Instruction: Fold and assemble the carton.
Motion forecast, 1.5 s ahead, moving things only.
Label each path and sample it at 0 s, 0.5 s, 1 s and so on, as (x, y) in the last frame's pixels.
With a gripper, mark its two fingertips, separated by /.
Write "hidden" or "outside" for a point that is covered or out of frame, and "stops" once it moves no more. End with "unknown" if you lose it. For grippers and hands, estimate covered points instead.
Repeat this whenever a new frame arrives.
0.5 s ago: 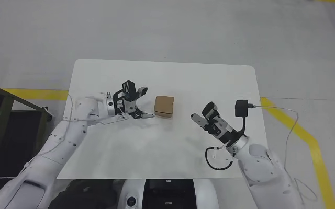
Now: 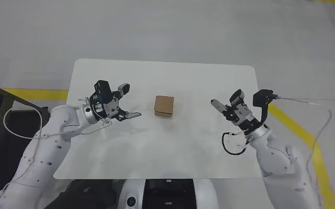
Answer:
robot's left gripper: (129, 85)/(141, 117) (122, 77)/(137, 107) (121, 74)/(137, 104) (121, 74)/(137, 104)
robot's right gripper: (211, 102)/(231, 92) (232, 90)/(259, 82) (241, 87)/(271, 79) (241, 87)/(271, 79)

